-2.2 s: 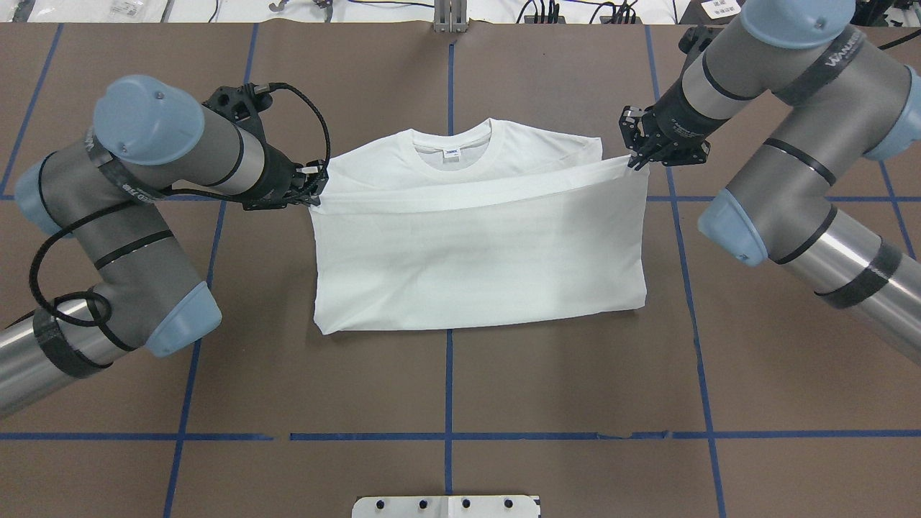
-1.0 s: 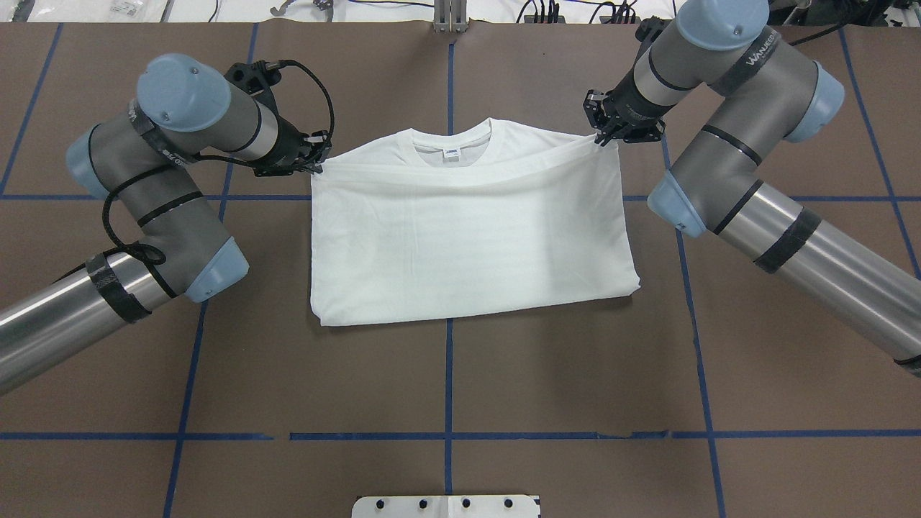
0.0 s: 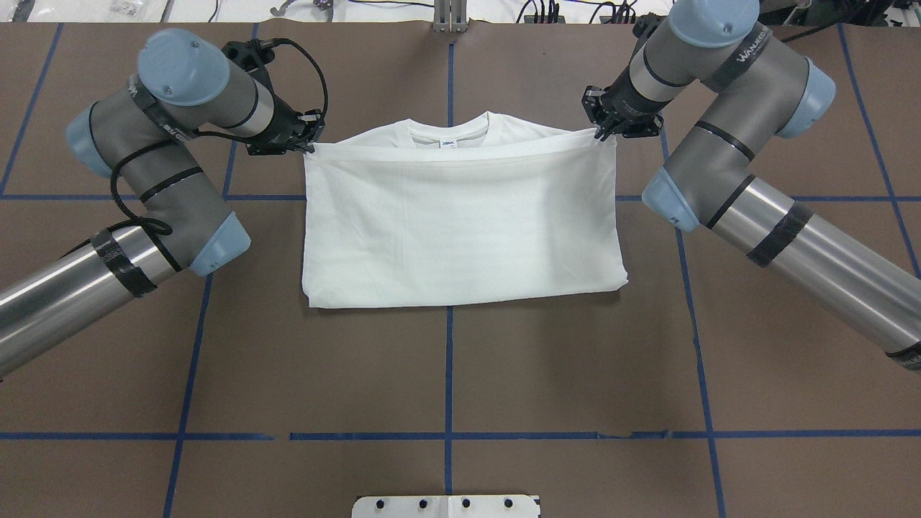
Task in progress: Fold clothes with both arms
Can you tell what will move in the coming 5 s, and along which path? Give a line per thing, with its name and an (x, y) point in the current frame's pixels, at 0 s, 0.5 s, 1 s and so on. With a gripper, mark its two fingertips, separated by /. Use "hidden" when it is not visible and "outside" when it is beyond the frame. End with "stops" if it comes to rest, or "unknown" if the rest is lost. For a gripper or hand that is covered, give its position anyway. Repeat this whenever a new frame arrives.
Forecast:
robot's left gripper: (310, 149)/(311, 148) (315, 140)/(316, 140) (313, 131)/(314, 130) (314, 125)/(315, 125) (316, 124)/(317, 123) (311, 126)/(324, 121) (290, 130)/(335, 112) (292, 127)/(338, 109) stops
robot's right gripper: (599, 135)/(600, 135) (594, 122)/(596, 123) (595, 113)/(597, 114) (592, 110)/(594, 111) (584, 112)/(586, 113) (578, 115)/(590, 120) (565, 112)/(607, 131) (574, 181)/(621, 203) (584, 236)/(630, 258) (585, 258)/(633, 279) (583, 262)/(628, 281)

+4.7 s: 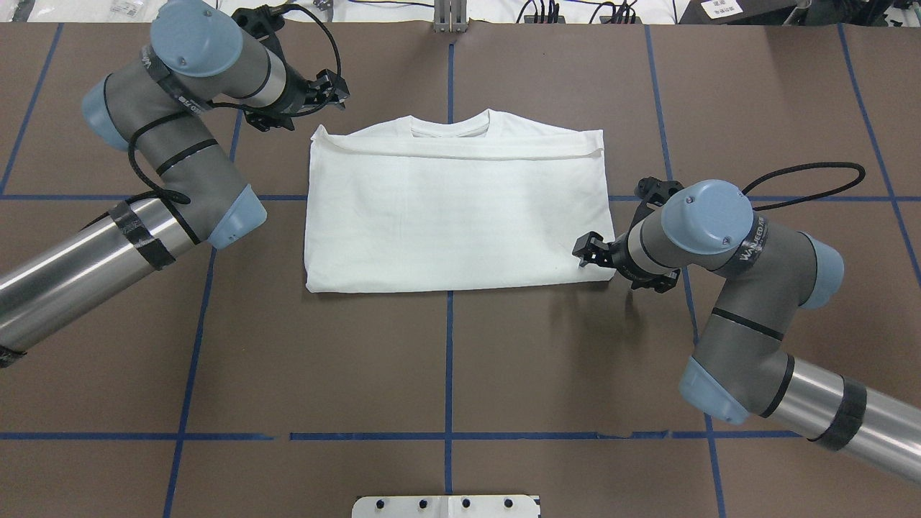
white T-shirt: (459, 206) (459, 206) (461, 206) (487, 216) (512, 225) (551, 261) (591, 324) (618, 379) (626, 391) stops
robot's left gripper: (294, 124)/(341, 106) (294, 125)/(340, 107) (293, 125)/(339, 107) (292, 124)/(338, 106) (292, 123)/(338, 105) (292, 124)/(338, 106) (292, 123)/(338, 105) (290, 125)/(337, 107) (290, 126)/(337, 109) (325, 154)/(372, 135) (379, 261)/(426, 232)
robot's right gripper: (584, 261)/(631, 282) (584, 261)/(626, 279) (599, 267)/(608, 271) (608, 256)/(610, 257) (658, 256)/(660, 257) (699, 331)/(702, 332) (723, 437)/(726, 438) outside outside (617, 341)/(681, 368) (646, 254)/(710, 280)

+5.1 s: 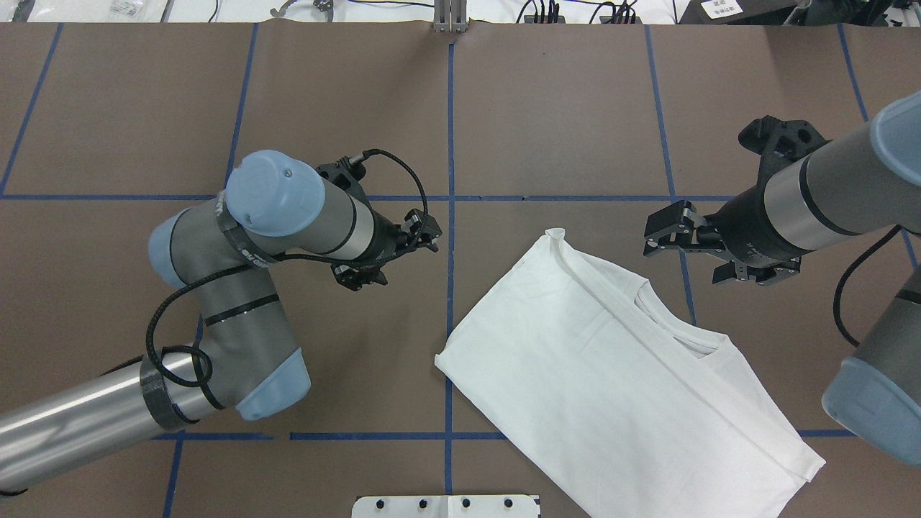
white T-shirt: (626, 391) (626, 391) (626, 391) (626, 391) (626, 391) (623, 388) (564, 357) (505, 304) (472, 259) (469, 247) (469, 245)
robot's left gripper: (387, 277)/(434, 248) (417, 346)/(463, 315) (426, 369)/(466, 342) (432, 366)/(463, 346) (441, 362)/(458, 350) (446, 347)/(447, 346) (408, 276)/(409, 276) (356, 188)/(358, 187) (366, 124)/(367, 124) (399, 99)/(400, 98) (384, 93)/(410, 87)
robot's right gripper: (647, 252)/(710, 277) (644, 245)/(707, 270) (646, 246)/(709, 270) (648, 246)/(710, 271) (648, 245)/(711, 270) (648, 243)/(711, 268) (650, 232)/(713, 258) (645, 224)/(707, 250) stops

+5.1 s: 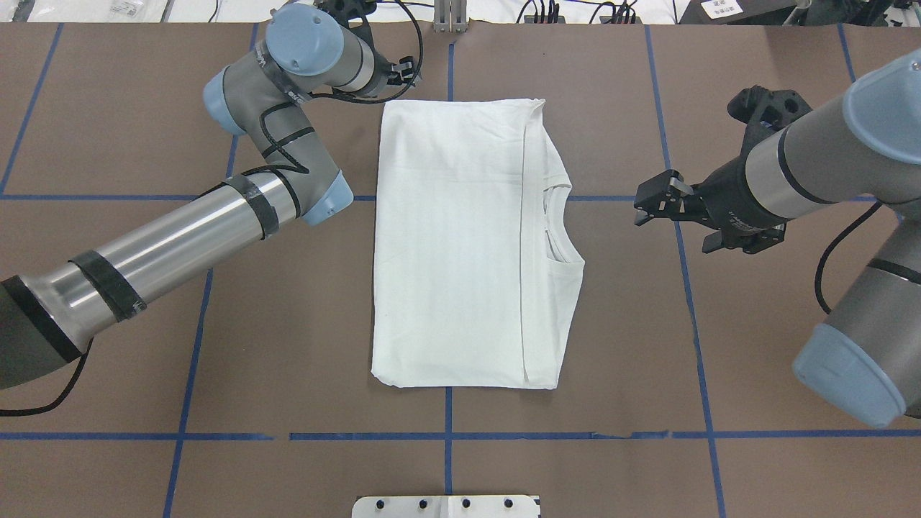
robot's left gripper: (378, 90)/(410, 83) (342, 77)/(388, 72) (316, 90)/(361, 88) (310, 86)/(356, 84) stops
robot's right gripper: (638, 219)/(700, 244) (603, 204)/(666, 220) (552, 175)/(610, 183) (524, 136)/(575, 142) (517, 109)/(566, 111) (516, 103)/(563, 103) (518, 108)/(565, 107) (516, 115)/(563, 112) (521, 121)/(567, 117) (527, 128)/(574, 122) (538, 127)/(586, 120)

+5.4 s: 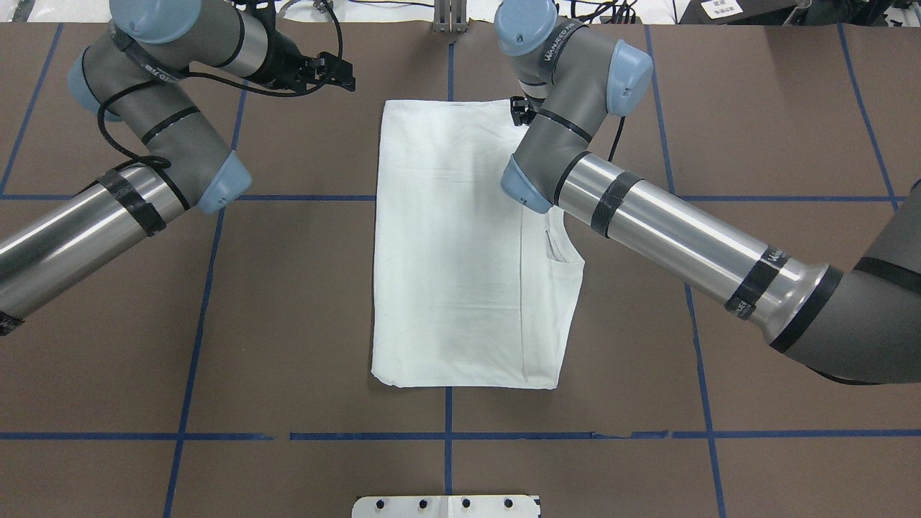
robot's right gripper: (539, 127)/(587, 119) (534, 131)/(581, 123) (533, 139)/(580, 131) (545, 146)/(592, 137) (561, 145)/(609, 135) (571, 141)/(619, 130) (543, 144)/(592, 135) (535, 172)/(584, 164) (543, 188)/(592, 181) (551, 205)/(601, 196) (559, 217)/(608, 207)

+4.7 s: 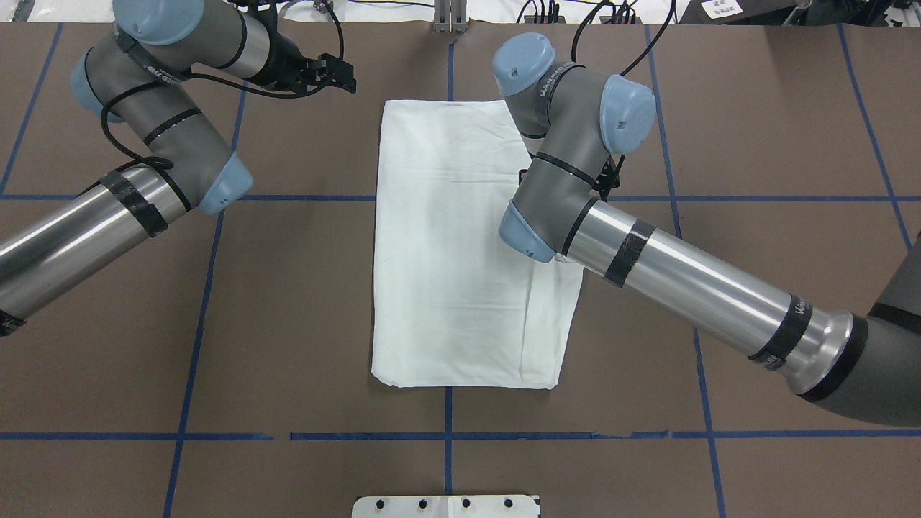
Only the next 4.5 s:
robot's left gripper: (309, 90)/(354, 87) (310, 90)/(355, 88) (311, 90)/(355, 87) (311, 90)/(355, 87) (311, 89)/(356, 87) (311, 89)/(356, 87) (313, 88)/(357, 86) (313, 87)/(358, 85) (314, 100)/(359, 95) (310, 189)/(353, 172)
robot's right gripper: (553, 211)/(603, 202) (563, 219)/(613, 210) (575, 226)/(627, 216) (564, 234)/(617, 224) (548, 255)/(600, 245) (541, 280)/(593, 272) (567, 305)/(621, 297) (574, 324)/(630, 316) (566, 311)/(626, 304) (589, 277)/(655, 273)

